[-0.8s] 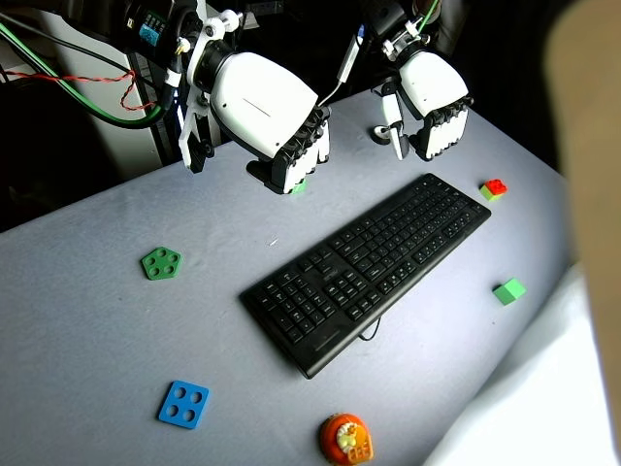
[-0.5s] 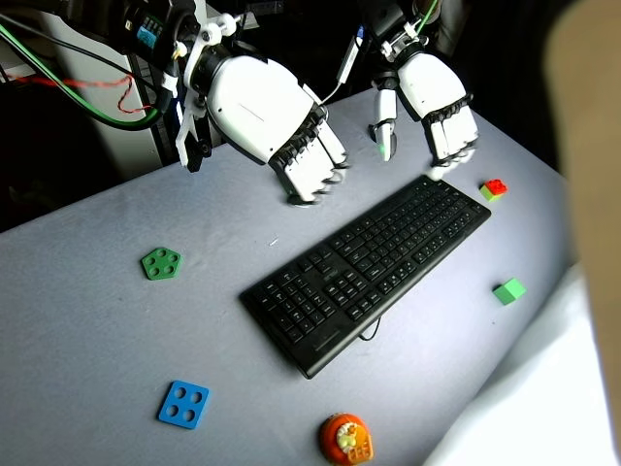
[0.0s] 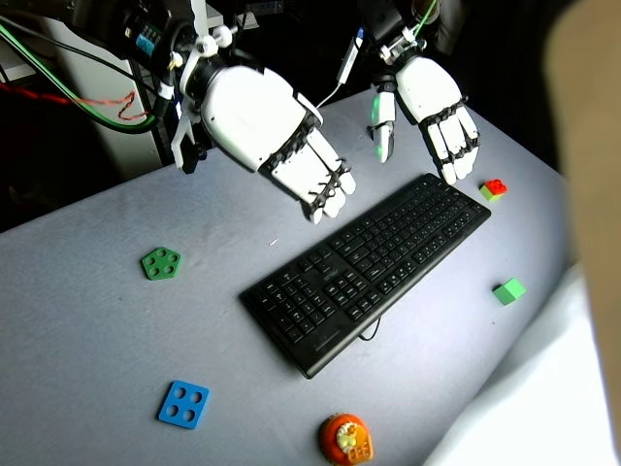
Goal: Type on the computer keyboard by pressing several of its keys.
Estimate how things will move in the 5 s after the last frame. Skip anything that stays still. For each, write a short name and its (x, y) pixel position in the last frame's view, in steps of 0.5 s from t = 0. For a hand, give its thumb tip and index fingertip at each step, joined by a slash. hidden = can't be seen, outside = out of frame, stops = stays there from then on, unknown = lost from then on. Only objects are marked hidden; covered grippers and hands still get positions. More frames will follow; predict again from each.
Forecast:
left robot hand: (310, 155)/(350, 191) (351, 169)/(388, 203) (382, 173)/(413, 201) (387, 188)/(419, 217) (384, 199)/(409, 233) (381, 208)/(401, 247) (382, 209)/(399, 248) (382, 210)/(396, 248) (380, 210)/(399, 248) (378, 208)/(402, 247) (377, 208)/(406, 247)
right robot hand: (382, 162)/(451, 183) (381, 174)/(448, 197) (382, 179)/(430, 208) (384, 182)/(431, 209) (379, 186)/(428, 211) (375, 190)/(426, 214) (375, 191)/(425, 214) (376, 192)/(425, 214) (377, 192)/(426, 215) (377, 192)/(427, 215) (382, 193)/(435, 215)

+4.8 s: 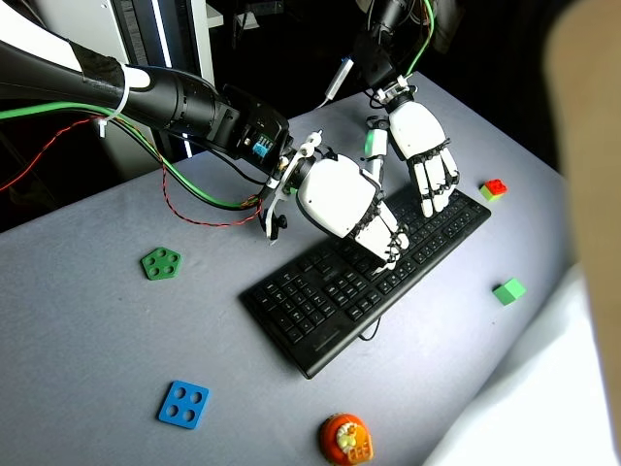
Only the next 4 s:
left robot hand: (376, 208)/(405, 247) (378, 208)/(407, 247) (379, 209)/(409, 249) (379, 212)/(409, 252) (379, 211)/(410, 252) (380, 211)/(411, 251) (382, 210)/(415, 251) (373, 201)/(408, 242) (367, 195)/(404, 237)
right robot hand: (377, 192)/(428, 216) (388, 194)/(446, 213) (397, 196)/(461, 213) (397, 201)/(462, 219) (400, 203)/(464, 220) (402, 205)/(464, 221) (403, 206)/(472, 222) (400, 191)/(470, 214) (398, 182)/(470, 210)

